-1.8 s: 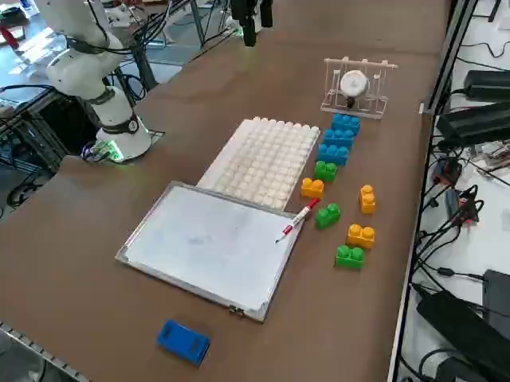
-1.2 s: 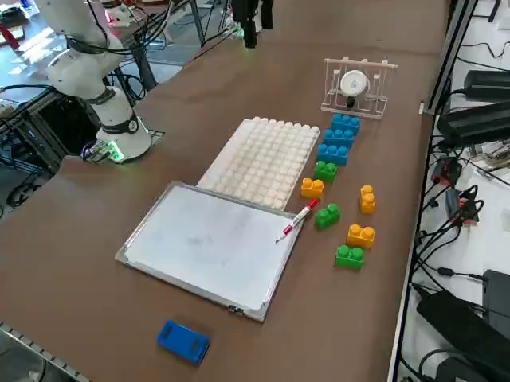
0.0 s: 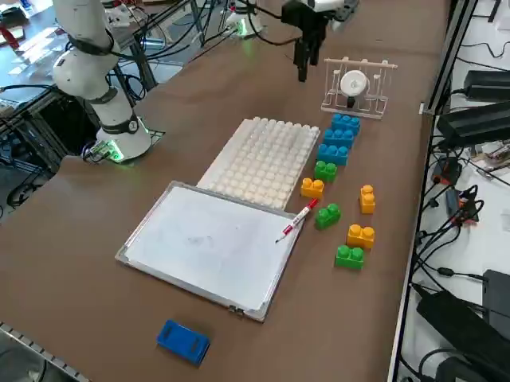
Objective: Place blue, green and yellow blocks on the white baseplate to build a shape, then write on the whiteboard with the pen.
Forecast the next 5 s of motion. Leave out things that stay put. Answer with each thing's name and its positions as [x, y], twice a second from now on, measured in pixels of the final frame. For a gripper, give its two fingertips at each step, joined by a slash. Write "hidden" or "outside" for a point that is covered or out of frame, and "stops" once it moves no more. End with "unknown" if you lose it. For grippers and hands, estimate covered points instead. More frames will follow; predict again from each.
blue block: [345, 124] [345, 124] [345, 124] [345, 124] [345, 124] [345, 124] [345, 125] [346, 123] [348, 114] [346, 106] [329, 100]
gripper: [302, 80]/[314, 65] [328, 91]/[341, 75] [340, 108]/[350, 91] [342, 116]/[352, 99] [342, 124]/[352, 107] [342, 129]/[352, 112] [342, 133]/[351, 116] [346, 131]/[350, 123] [348, 131]/[351, 123] [349, 105]/[352, 98] [334, 100]/[334, 93]

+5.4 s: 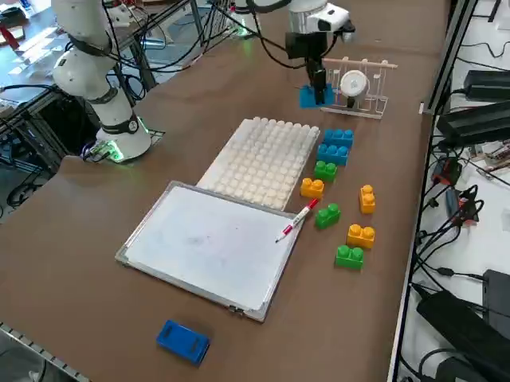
blue block: [316, 95] [293, 101] [275, 113] [259, 125] [247, 131] [237, 137] [233, 140] [235, 138] [237, 135] [235, 140] [232, 144]
gripper: [320, 103]/[316, 96] [298, 107]/[292, 102] [278, 116]/[269, 112] [266, 128]/[257, 123] [257, 128]/[247, 125] [243, 138]/[232, 135] [238, 142]/[228, 139] [242, 138]/[232, 135] [244, 136]/[234, 133] [242, 138]/[232, 134] [238, 146]/[228, 142]

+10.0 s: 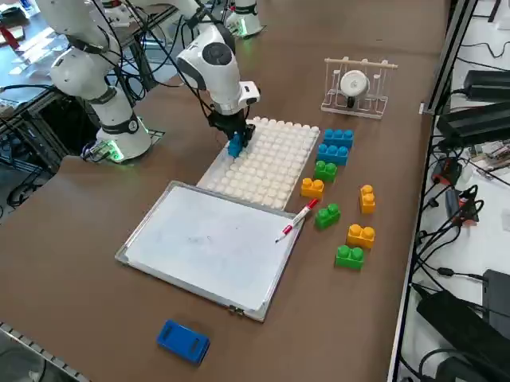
gripper: [244, 146]/[233, 142] [252, 148]/[231, 141] [256, 147]/[233, 140] [258, 137]/[235, 131] [260, 134]/[237, 127] [267, 133]/[244, 126] [267, 136]/[244, 129] [266, 139]/[243, 132] stops

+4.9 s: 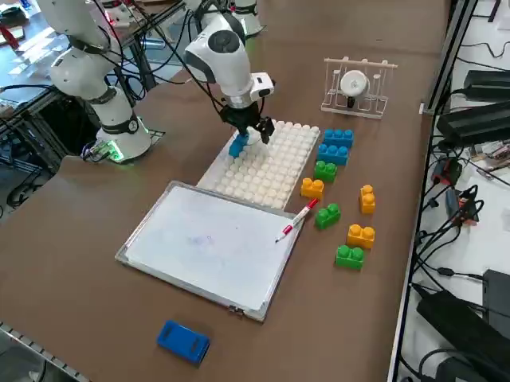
gripper: [266, 143]/[243, 135] [266, 142]/[243, 134] [265, 142]/[242, 135] [262, 143]/[239, 135] [260, 142]/[238, 135] [260, 142]/[238, 134] [261, 141]/[238, 133] [264, 130]/[240, 124] [276, 124]/[252, 118] [298, 137]/[279, 123] [318, 151]/[308, 131]

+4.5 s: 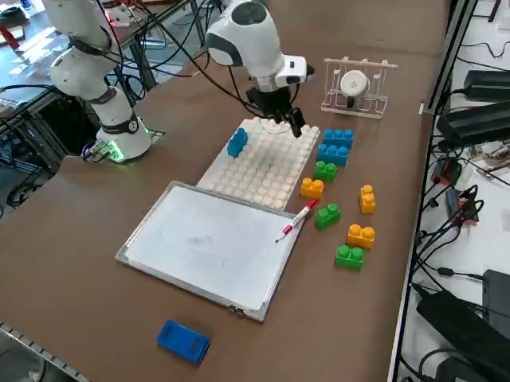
green block: [325, 171] [325, 171] [325, 171] [325, 171] [325, 172] [325, 172] [327, 168] [319, 160] [301, 149] [283, 139] [273, 137]
gripper: [298, 137]/[279, 123] [318, 151]/[308, 131] [327, 158]/[327, 136] [327, 173]/[330, 151] [323, 178]/[329, 156] [322, 178]/[326, 164] [324, 176]/[326, 167] [322, 161]/[323, 151] [301, 145]/[303, 136] [280, 141]/[284, 133] [266, 138]/[271, 130]

